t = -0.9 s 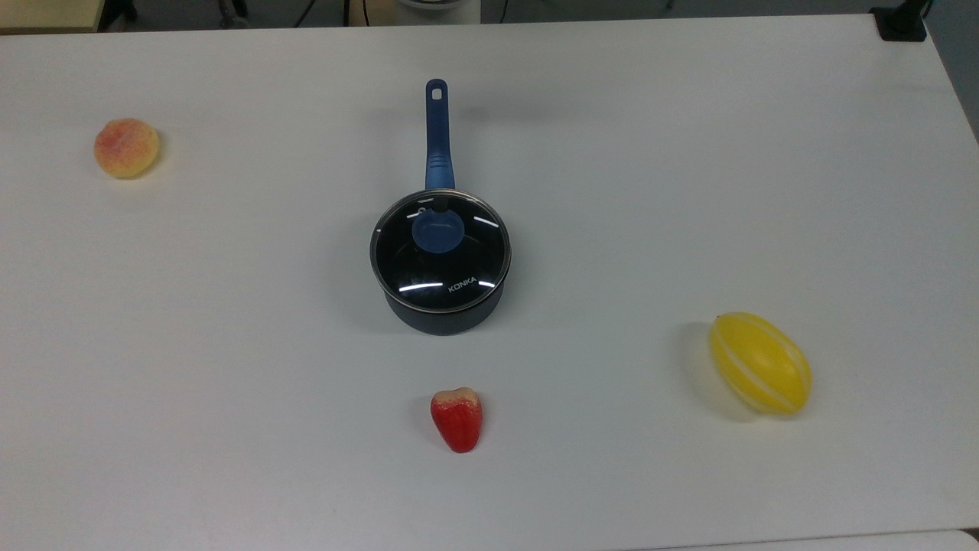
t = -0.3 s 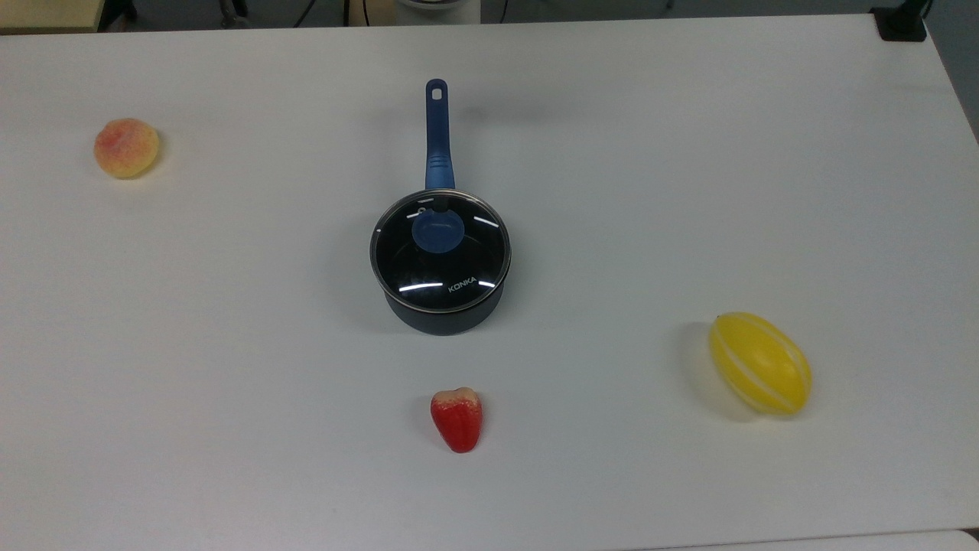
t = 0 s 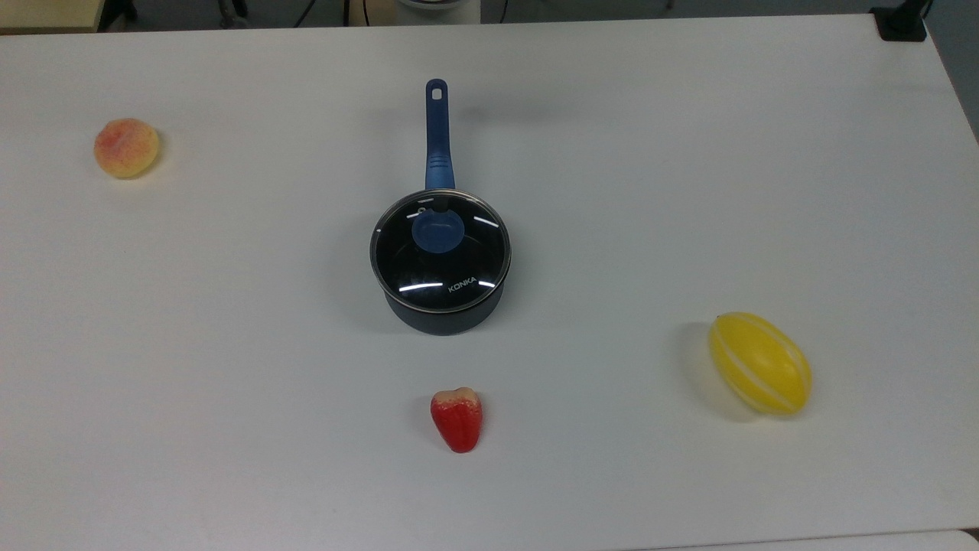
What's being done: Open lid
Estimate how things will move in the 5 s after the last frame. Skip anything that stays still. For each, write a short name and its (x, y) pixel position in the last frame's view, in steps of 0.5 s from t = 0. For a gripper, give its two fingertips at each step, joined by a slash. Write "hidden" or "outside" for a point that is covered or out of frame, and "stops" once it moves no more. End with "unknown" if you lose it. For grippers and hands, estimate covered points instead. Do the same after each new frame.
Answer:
glass lid with blue knob: (441, 249) (441, 249) (441, 249) (441, 249) (441, 249) (441, 249) (441, 249) (444, 252) (443, 250) (419, 203) (382, 130)
gripper: outside outside (341, 38)/(425, 36) (339, 107)/(422, 113) (364, 176)/(441, 187) (392, 224)/(464, 237) (399, 230)/(470, 242) (420, 236)/(470, 244) (419, 234)/(470, 242) (393, 195)/(447, 204) (350, 109)/(407, 112)

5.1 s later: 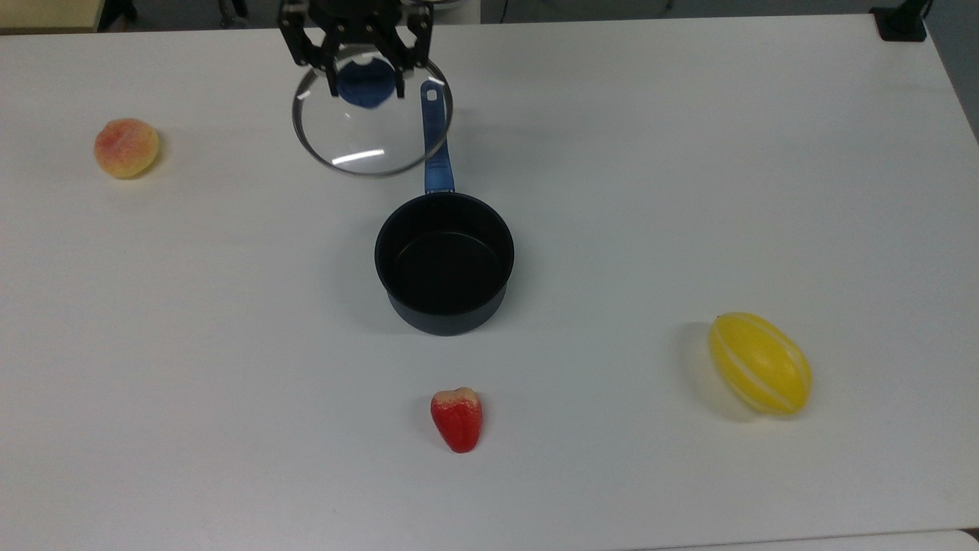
glass lid with blue knob: (372, 110) (324, 46) (338, 66) (348, 114) (364, 143) (371, 153) stops
gripper: (337, 89)/(395, 89) (291, 37)/(344, 27) (309, 59)/(357, 49) (323, 109)/(367, 101) (343, 133)/(387, 131) (350, 141)/(393, 141) (341, 132)/(402, 134) (308, 115)/(372, 119) (231, 50)/(304, 57) outside outside

